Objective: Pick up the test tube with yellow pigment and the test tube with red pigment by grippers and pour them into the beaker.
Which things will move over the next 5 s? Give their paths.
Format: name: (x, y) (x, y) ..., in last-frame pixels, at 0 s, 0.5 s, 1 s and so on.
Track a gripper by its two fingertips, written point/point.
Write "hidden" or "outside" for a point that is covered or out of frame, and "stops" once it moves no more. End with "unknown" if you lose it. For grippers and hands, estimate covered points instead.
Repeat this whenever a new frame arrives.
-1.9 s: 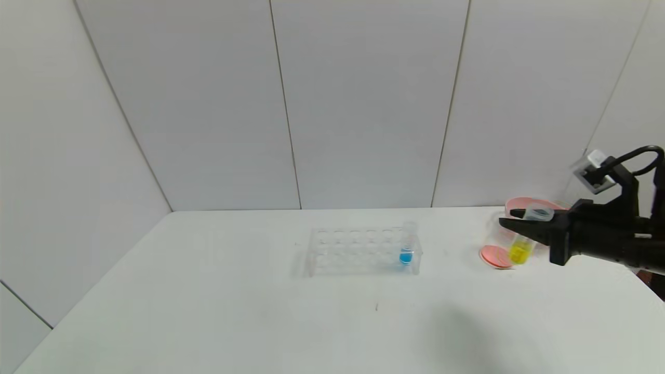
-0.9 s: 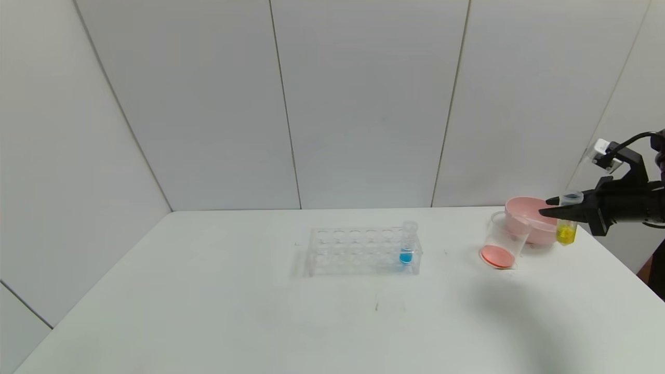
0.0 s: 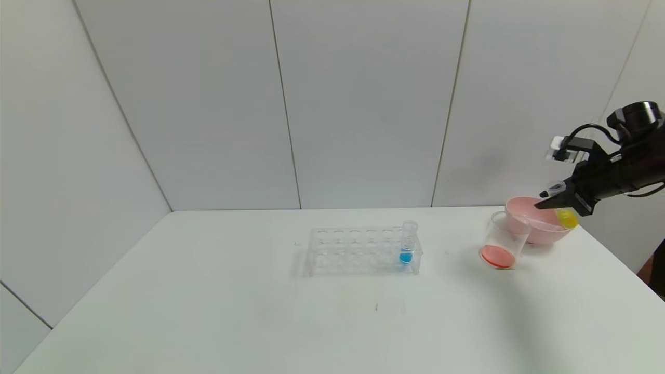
test tube with yellow pigment: (561, 207) (554, 212) (561, 216) (562, 219) (562, 222) (561, 223) (558, 221) (563, 218) (562, 215) (561, 212) (561, 209)
robot's right gripper: (537, 206)/(542, 197) (523, 212)/(527, 202) (536, 221)/(539, 210) (545, 223)/(547, 211) (538, 229)/(541, 218) (538, 229)/(541, 217) (535, 225)/(538, 213) (543, 221)/(545, 208) (545, 220)/(546, 207) (541, 220)/(542, 207) (546, 217)/(545, 204)

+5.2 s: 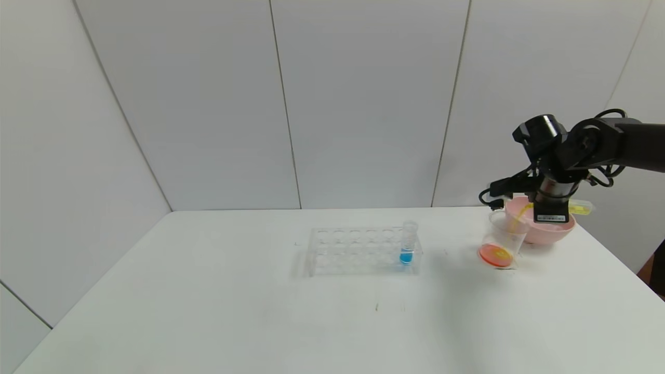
test tube with yellow pigment: (561, 208) (564, 204) (567, 201) (567, 196) (565, 193) (568, 191) (578, 178) (577, 170) (559, 189) (550, 201) (549, 206)
robot's right gripper: (544, 215)/(543, 202) (546, 213)/(545, 200) (550, 210)/(548, 196) (550, 206)/(547, 192) (548, 204)/(546, 190) (543, 198)/(550, 187) (555, 167)/(568, 161) (570, 147)/(585, 147) (552, 175)/(566, 175) (545, 183)/(558, 184) (541, 186)/(559, 186)

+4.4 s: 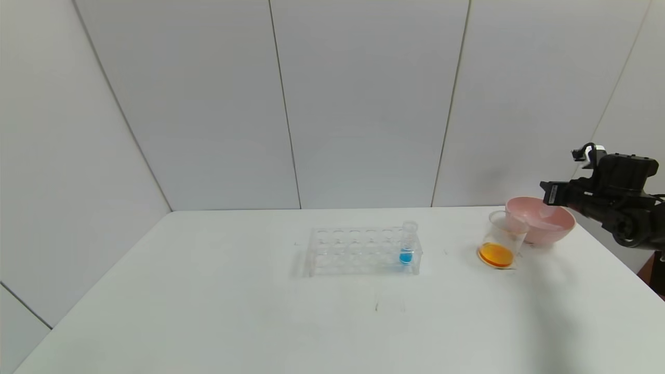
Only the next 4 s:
test tube with yellow pigment: (551, 201) (549, 203) (549, 217) stops
robot's right gripper: (545, 184)/(558, 185) (543, 185)/(557, 186) (536, 183)/(566, 185) (526, 167)/(565, 168) (542, 164)/(591, 161) (663, 184)/outside outside stops

